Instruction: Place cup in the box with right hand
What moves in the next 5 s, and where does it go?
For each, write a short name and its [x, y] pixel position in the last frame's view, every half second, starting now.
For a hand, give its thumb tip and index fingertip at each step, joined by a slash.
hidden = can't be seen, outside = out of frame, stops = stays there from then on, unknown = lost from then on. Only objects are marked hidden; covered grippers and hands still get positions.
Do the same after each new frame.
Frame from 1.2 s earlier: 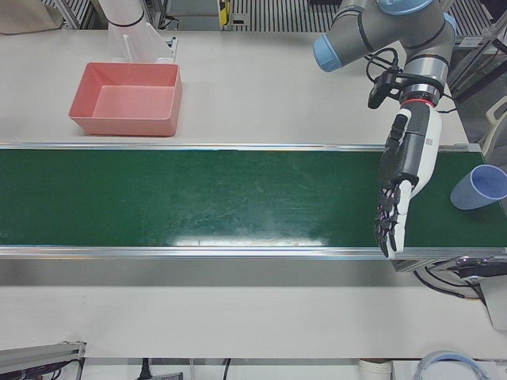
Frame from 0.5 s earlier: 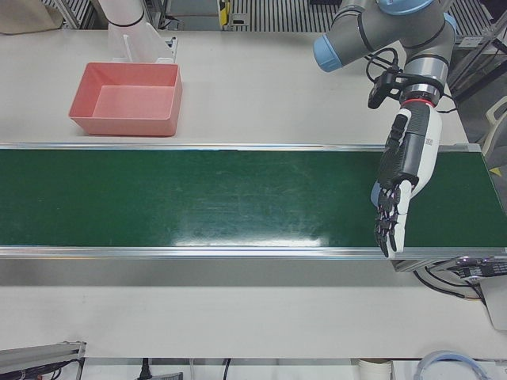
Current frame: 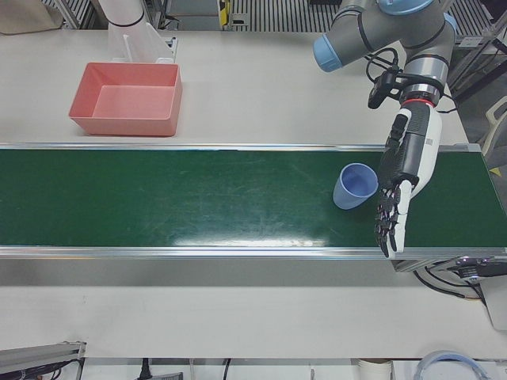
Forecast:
blue plastic cup: [355, 186] [312, 186] [262, 185] [200, 185] [149, 184] [109, 184] hidden hidden hidden hidden hidden

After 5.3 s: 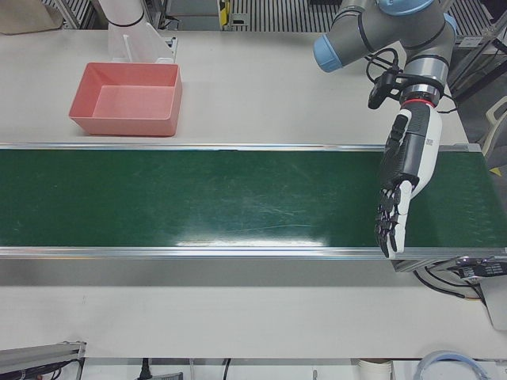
blue plastic cup: hidden hidden hidden hidden [6, 66] [27, 62] [59, 77] [90, 102] [95, 108] stops
left robot hand: outside outside outside outside [25, 58]/[30, 75] [46, 53]/[54, 72] [55, 38]/[73, 71] [52, 19]/[82, 73] outside outside outside

